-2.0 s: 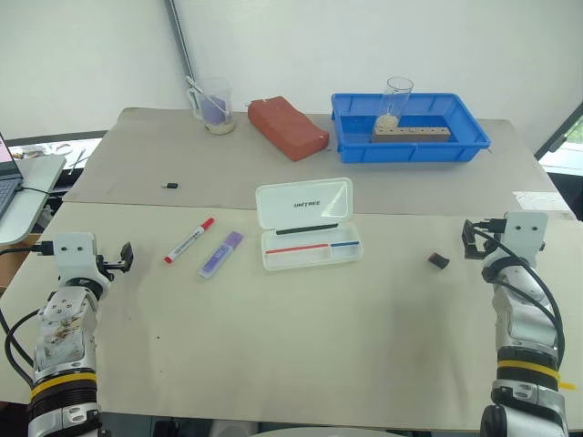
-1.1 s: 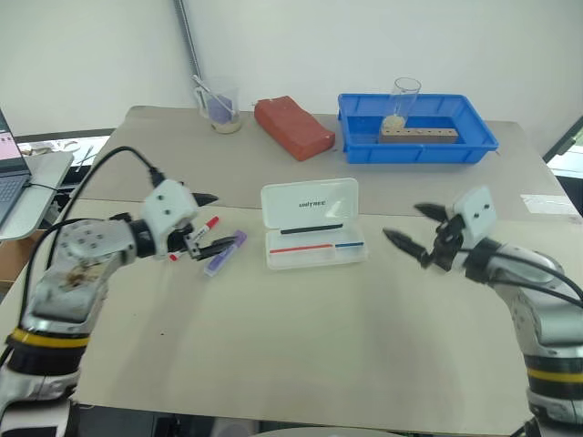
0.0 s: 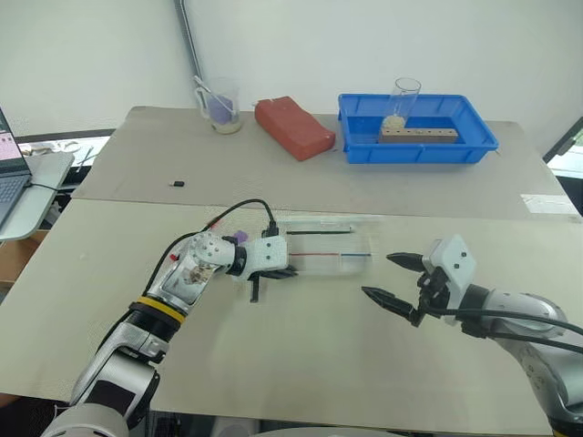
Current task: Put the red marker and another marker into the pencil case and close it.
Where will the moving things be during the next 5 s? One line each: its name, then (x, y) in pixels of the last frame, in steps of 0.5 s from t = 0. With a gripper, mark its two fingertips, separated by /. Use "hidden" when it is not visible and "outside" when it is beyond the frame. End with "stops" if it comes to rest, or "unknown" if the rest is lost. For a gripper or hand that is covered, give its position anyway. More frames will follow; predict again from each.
translucent white pencil case: (326, 246) (327, 261) stops
red and white marker: (193, 239) (193, 239) (193, 239) (193, 239) (193, 239) (193, 239) (195, 239) (221, 254) (304, 258) (314, 269) (317, 270)
left gripper: (299, 274)/(297, 269) (298, 290)/(297, 285) (289, 302)/(288, 281) (251, 280)/(240, 262) (213, 259)/(192, 242) (194, 244)/(172, 231) (190, 247)/(183, 241) (206, 263)/(202, 253) (289, 263)/(289, 251) (305, 273)/(307, 248) (284, 273)/(284, 243)
right gripper: (361, 288)/(385, 257) (356, 293)/(377, 259) (348, 293)/(367, 257) (334, 278)/(350, 238) (320, 262)/(333, 220) (312, 254)/(324, 209) (318, 268)/(330, 223) (348, 303)/(360, 261) (344, 287)/(362, 249) (344, 285)/(366, 249) (333, 283)/(352, 243)

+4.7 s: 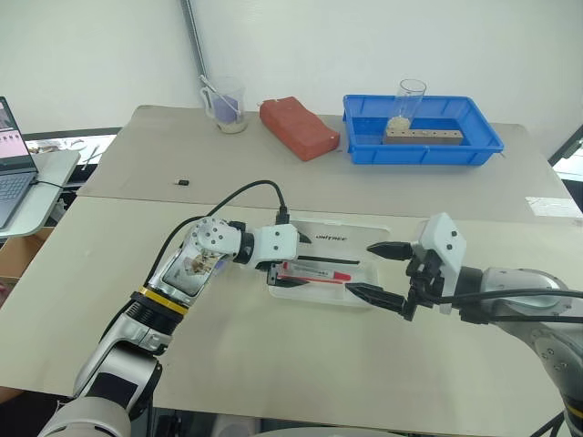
purple marker: (226, 252) (226, 252) (226, 252) (230, 251) (241, 253) (263, 259) (301, 280) (307, 285) stops
left gripper: (310, 282)/(312, 242) (267, 266)/(266, 244) (224, 250)/(220, 246) (241, 258)/(219, 240) (254, 258)/(241, 240) (274, 267)/(271, 249) (309, 290)/(309, 271) (315, 294)/(315, 276) (327, 286)/(328, 250) (340, 277)/(341, 225) (345, 273)/(347, 211)
right gripper: (344, 285)/(366, 249) (325, 281)/(343, 239) (305, 277)/(319, 230) (307, 282)/(319, 237) (325, 292)/(338, 249) (345, 301)/(361, 261) (350, 302)/(368, 262) (349, 301)/(369, 262) (379, 287)/(403, 255) (410, 272)/(437, 247) (425, 264)/(450, 245)

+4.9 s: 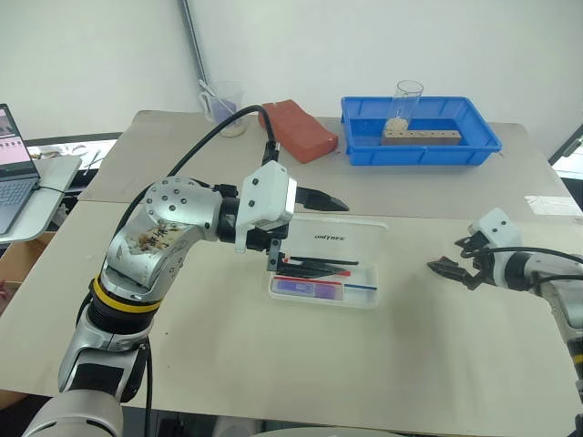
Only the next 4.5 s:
translucent white pencil case: (328, 263) (328, 263) (328, 263) (328, 263) (328, 263) (328, 263) (328, 263) (327, 268) (325, 279) (325, 280)
small black eraser: (446, 264) (433, 264) (419, 263) (367, 283) (368, 293) (367, 297) (367, 297) hidden hidden hidden
left gripper: (348, 271)/(350, 209) (335, 278)/(337, 219) (322, 284)/(324, 229) (298, 319)/(305, 263) (302, 302)/(305, 247) (305, 259)/(301, 213) (293, 200)/(290, 189) (298, 227)/(296, 222) (300, 274)/(298, 268) (257, 260)/(249, 234)
right gripper: (426, 264)/(455, 243) (420, 266)/(432, 253) (414, 269)/(409, 263) (364, 289)/(362, 281) (362, 297)/(363, 278) (361, 294)/(367, 253) (368, 259)/(386, 221) (360, 267)/(378, 228) (349, 289)/(364, 249) (375, 278)/(391, 242)

